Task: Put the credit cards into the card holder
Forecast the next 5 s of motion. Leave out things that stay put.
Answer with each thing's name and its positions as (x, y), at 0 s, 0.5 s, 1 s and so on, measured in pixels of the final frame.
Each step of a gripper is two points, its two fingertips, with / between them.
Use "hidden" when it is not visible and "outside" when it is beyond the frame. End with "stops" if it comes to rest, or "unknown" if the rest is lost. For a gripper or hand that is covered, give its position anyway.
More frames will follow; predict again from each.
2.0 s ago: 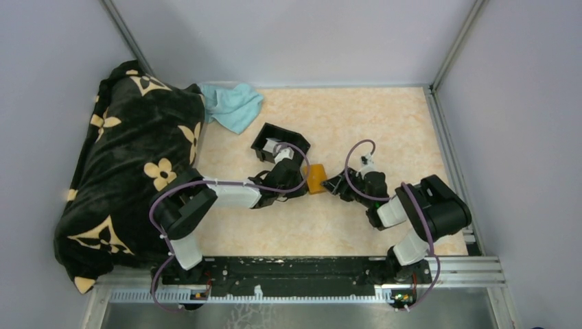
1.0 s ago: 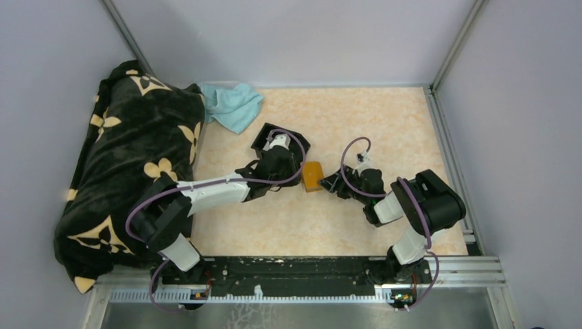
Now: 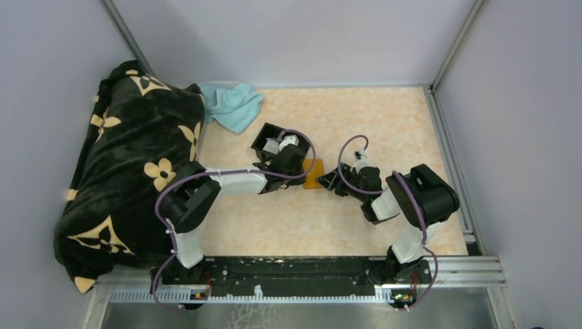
orange card holder: (313, 174) (314, 169) (315, 179) (321, 183) (323, 190) (323, 195) (322, 195) (321, 200) (321, 211) (314, 214) (306, 211)
robot's left gripper: (302, 178)/(305, 177) (303, 174)/(306, 173) (294, 183)/(299, 182) (299, 196)/(303, 196) (305, 195)/(310, 198) (303, 194)/(309, 197) (299, 205)/(305, 207) (286, 204)/(293, 205) (284, 193)/(291, 195) (306, 188)/(313, 191) (299, 191)/(306, 194)
robot's right gripper: (317, 179)/(324, 182) (314, 176)/(319, 177) (318, 186)/(319, 186) (327, 190)/(328, 190) (328, 198)/(328, 198) (328, 202)/(328, 202) (327, 201)/(327, 202) (326, 204)/(327, 204) (326, 217)/(327, 217) (319, 221)/(320, 221) (309, 210)/(309, 210)

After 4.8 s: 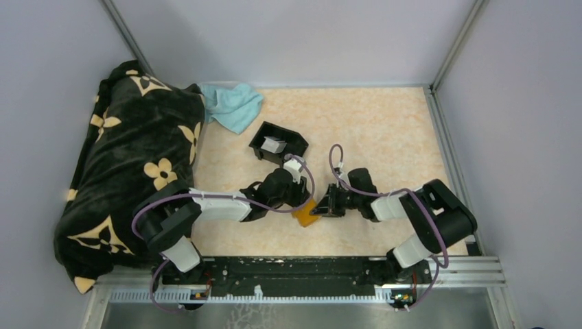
orange card holder: (306, 212) (305, 210) (304, 210) (303, 211) (300, 211) (297, 208) (295, 203) stops
robot's left gripper: (303, 192)/(310, 195) (297, 193)/(303, 195) (293, 195)/(300, 196) (291, 197)/(298, 198) (286, 200)/(293, 200) (279, 205)/(286, 204) (275, 209)/(283, 208) (281, 217)/(289, 215) (273, 215)/(281, 213) (266, 193)/(275, 192) (269, 194)/(276, 194)
robot's right gripper: (312, 213)/(312, 213) (307, 200)/(316, 201) (320, 198)/(321, 198) (321, 217)/(321, 217) (316, 213)/(316, 213) (309, 196)/(310, 196) (296, 184)/(296, 184) (295, 180)/(295, 180) (307, 175)/(313, 174) (312, 201)/(314, 201) (310, 209)/(311, 209)

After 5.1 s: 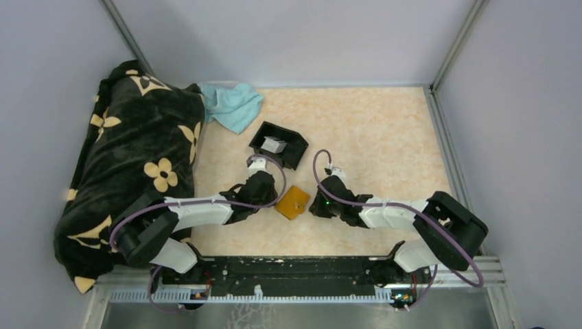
robot's left gripper: (270, 195)/(277, 194) (276, 199)/(282, 198) (279, 208)/(284, 207) (281, 214)/(286, 214) (286, 215)/(291, 215) (284, 217)/(290, 216) (284, 217)/(290, 216) (284, 217)/(290, 216) (284, 217)/(290, 216) (284, 217)/(290, 216) (278, 215)/(284, 214)
robot's right gripper: (310, 209)/(311, 209) (303, 202)/(304, 202) (307, 195)/(308, 195) (310, 190)/(319, 190) (302, 197)/(312, 195) (303, 199)/(313, 196) (302, 199)/(312, 196) (303, 199)/(310, 197) (305, 196)/(308, 195) (305, 196)/(305, 195) (301, 195)/(301, 194)

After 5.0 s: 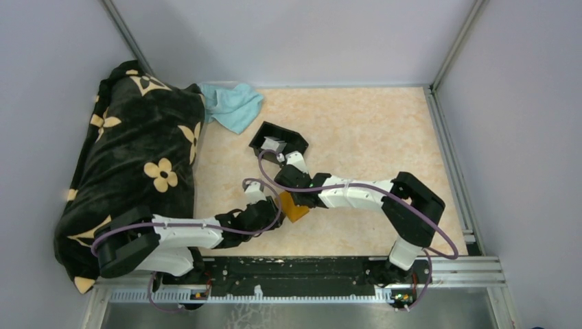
robot's left gripper: (278, 215)/(284, 214) (278, 212)/(278, 212) (285, 208)/(285, 208) stops

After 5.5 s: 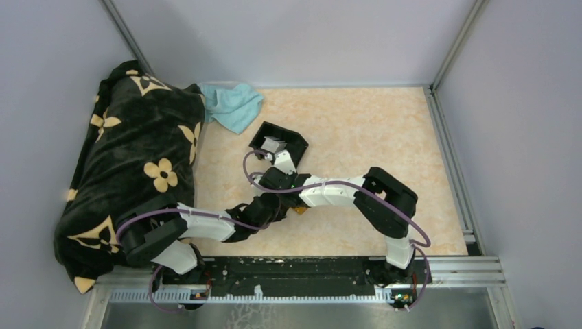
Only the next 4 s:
orange card holder: (296, 198) (293, 198) (295, 204) (302, 214) stops
robot's left gripper: (288, 206)/(288, 206) (288, 208)/(288, 208) (280, 212)/(282, 212) (274, 212)/(277, 211) (270, 208)/(274, 207) (247, 165)/(261, 160) (219, 160)/(243, 154) (212, 158)/(236, 153) (211, 159)/(235, 153)
robot's right gripper: (294, 193)/(294, 193) (292, 192)/(293, 192) (287, 197)/(293, 196) (296, 205)/(302, 203) (308, 188)/(314, 186) (352, 166)/(371, 169) (358, 161)/(384, 166) (364, 166)/(390, 174) (367, 162)/(391, 172)

